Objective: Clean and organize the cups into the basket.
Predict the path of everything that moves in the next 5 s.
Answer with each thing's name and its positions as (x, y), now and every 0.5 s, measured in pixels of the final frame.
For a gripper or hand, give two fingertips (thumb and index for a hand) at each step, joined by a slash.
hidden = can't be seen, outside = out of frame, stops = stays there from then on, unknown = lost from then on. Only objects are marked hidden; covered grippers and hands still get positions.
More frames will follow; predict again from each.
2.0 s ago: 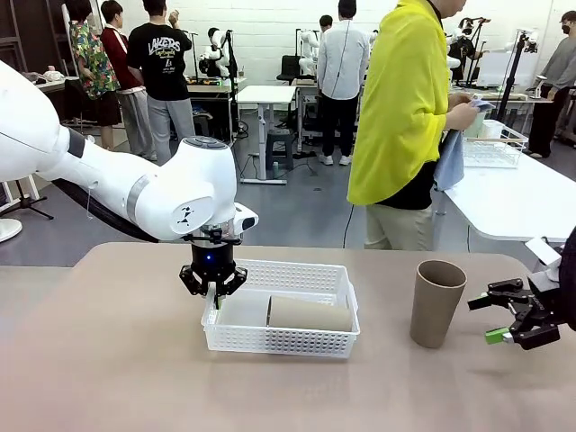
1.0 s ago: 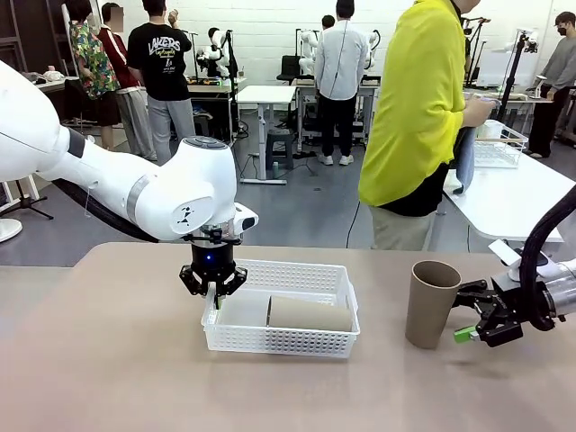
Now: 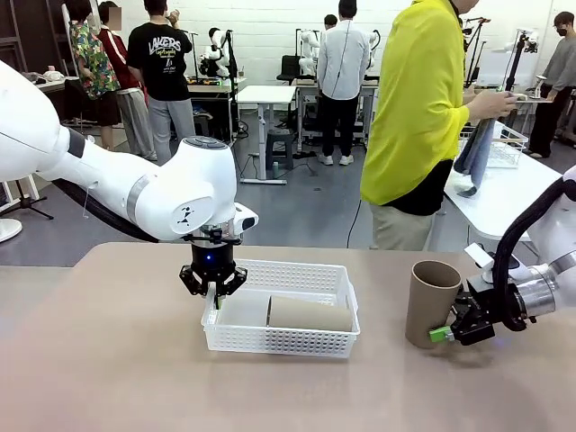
brown cup: (432, 304) (431, 302) (439, 261) (448, 239) (426, 238) (364, 222) (341, 230) (330, 245) (321, 258) (315, 266) (310, 274)
blue cloth: (475, 153) (478, 146) (476, 149) (471, 151) (479, 148) (481, 155) (477, 159) (471, 161) (474, 162) (489, 163) (489, 163)
hand on the right: (508, 93)/(517, 99) (500, 94)/(508, 103) (487, 95)/(491, 104) (490, 109)/(494, 120) (484, 108)/(488, 116) outside outside outside outside outside outside
robot's right gripper: (417, 315)/(425, 332) (417, 310)/(427, 332) (421, 277)/(435, 298) (432, 249)/(447, 270) (423, 254)/(436, 277) (359, 231)/(366, 254) (362, 241)/(368, 262) (339, 256)/(345, 278) (339, 256)/(346, 277) (337, 260)/(343, 281) (323, 273)/(328, 295)

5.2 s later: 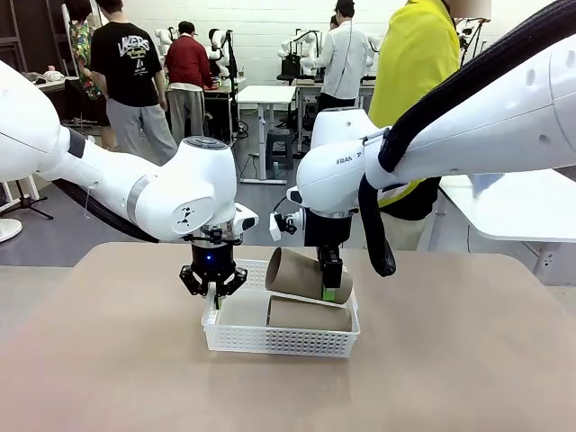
brown cup: (308, 277) (304, 282) (303, 292) stops
mint green cup: hidden hidden hidden hidden hidden hidden hidden (480, 102) (491, 120) (508, 144) (450, 261)
blue cloth: (484, 162) (468, 160) (470, 160) (480, 168) (485, 166) (490, 148) (495, 142) (488, 144) (477, 150) (470, 160) (474, 160)
hand on the right: outside outside outside outside outside outside (490, 103)/(497, 113) (494, 106)/(502, 116) (500, 117)/(517, 128) (506, 130)/(533, 142) (461, 223)/(437, 250)
hand on the left: outside outside outside outside outside outside outside (465, 99)/(472, 95) (469, 110)/(479, 107) (478, 123)/(491, 122) (479, 129)/(491, 131)
robot's right gripper: (323, 276)/(327, 297) (320, 280)/(324, 302) (318, 278)/(321, 302) (320, 266)/(323, 290) (401, 237)/(414, 268) (496, 260)/(520, 294) (516, 272)/(539, 304) (521, 276)/(546, 308) stops

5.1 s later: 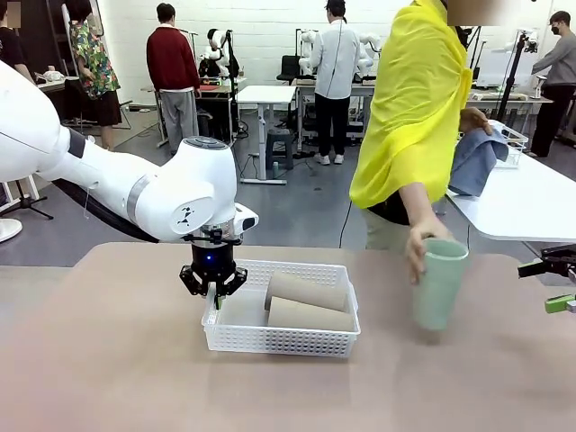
mint green cup: (438, 284) (434, 296) (432, 302) (432, 302) (432, 302) (432, 302) (432, 302) (432, 302) (426, 299) (423, 299) (417, 277)
blue cloth: (475, 160) (477, 155) (465, 154) (451, 150) (451, 149) (462, 148) (478, 141) (492, 142) (502, 153) (511, 177) (514, 186)
hand on the right: (452, 241)/(418, 272) (486, 215)/(472, 235) (492, 154)/(493, 165) (471, 118)/(473, 127) (468, 114)/(471, 123) (481, 107)/(485, 118) (504, 91)/(508, 96) (533, 74)/(540, 79) (547, 76)/(553, 82) outside outside
hand on the left: (480, 130)/(491, 132) (477, 126)/(488, 128) (469, 118)/(478, 118) (455, 112)/(463, 111) (453, 109)/(460, 108) (459, 107)/(468, 106) outside outside outside (525, 139)/(536, 142) outside
robot's right gripper: (521, 274)/(546, 306) (521, 274)/(546, 306) (507, 284)/(529, 314) (481, 296)/(491, 325) (453, 303)/(462, 332) (443, 307)/(453, 335) (443, 307)/(453, 335) (437, 307)/(445, 334) (418, 302)/(424, 327) (404, 314)/(405, 318) (403, 302)/(409, 325)

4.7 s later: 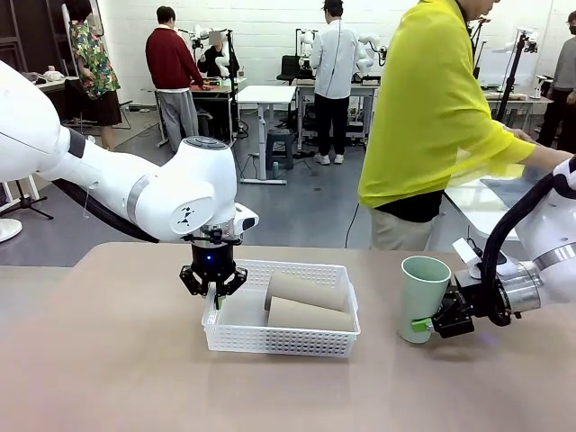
mint green cup: (421, 299) (415, 263) (416, 230) (417, 227) (381, 234) (333, 256) (315, 271) (312, 276) (311, 280) (311, 283) (314, 286)
blue cloth: (515, 186) (514, 186) hidden hidden (531, 196) (534, 199) stops
hand on the right: outside outside outside outside outside (550, 190)/(563, 196) (499, 206)/(509, 214) (415, 233)/(420, 244) (418, 232)/(423, 240) (420, 230)/(427, 237) (427, 236)/(435, 242)
robot's right gripper: (405, 304)/(412, 327) (397, 291)/(403, 314) (399, 238)/(402, 261) (400, 240)/(403, 262) (385, 242)/(387, 268) (336, 269)/(336, 295) (322, 278)/(321, 304) (325, 280)/(326, 305) (323, 279)/(325, 304) (322, 283)/(326, 310) (322, 281)/(326, 310)

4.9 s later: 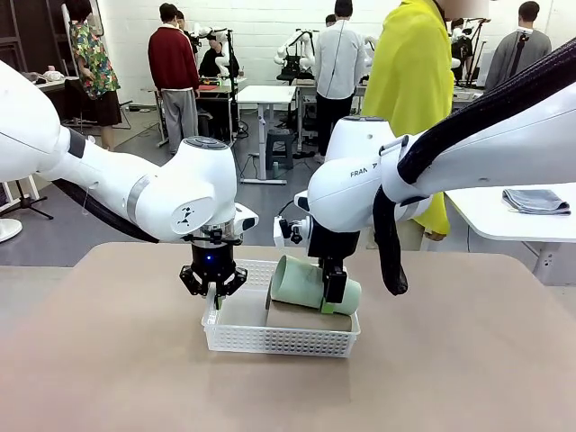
white plastic basket: (281, 309) (281, 309) (281, 309) (281, 309) (281, 309) (281, 309) (281, 309) (281, 309) (272, 302) (249, 292) (220, 285)
brown cup: (309, 320) (309, 320) (309, 320) (309, 320) (309, 320) (309, 320) (309, 320) (309, 320) (300, 316) (275, 309) (246, 302)
mint green cup: (314, 286) (312, 285) (310, 284) (310, 284) (310, 284) (310, 284) (310, 284) (310, 284) (302, 280) (281, 273) (253, 268)
robot's left gripper: (217, 306)/(215, 306) (217, 306)/(215, 306) (217, 306)/(215, 306) (217, 306)/(215, 306) (217, 306)/(215, 306) (217, 306)/(215, 306) (217, 306)/(215, 306) (217, 306)/(215, 306) (216, 304)/(213, 304) (184, 279)/(182, 279) (158, 275)/(155, 275)
robot's right gripper: (322, 281)/(326, 310) (315, 269)/(318, 299) (358, 200)/(367, 231) (506, 196)/(534, 227) (524, 238)/(548, 272) (519, 242)/(542, 276) (520, 242)/(543, 276) (520, 242)/(543, 276) (521, 247)/(545, 280) (554, 270)/outside outside

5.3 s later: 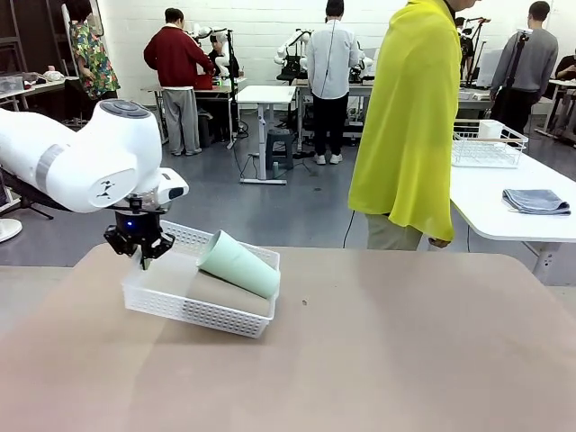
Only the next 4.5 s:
white plastic basket: (203, 280) (173, 278) (143, 275) (135, 275) (127, 275) (125, 275) (126, 278) stops
brown cup: (228, 299) (199, 295) (171, 291) (162, 290) (152, 289) stops
mint green cup: (237, 265) (209, 262) (181, 259) (173, 258) (165, 258) (161, 254) stops
robot's left gripper: (145, 267)/(142, 266) (111, 261)/(109, 261) (82, 268)/(79, 268) (84, 270)/(81, 270) (75, 271)/(72, 270) (74, 266)/(61, 265) (89, 271)/(58, 268) (93, 264)/(58, 261) (73, 229)/(27, 230) (57, 238)/(6, 240)

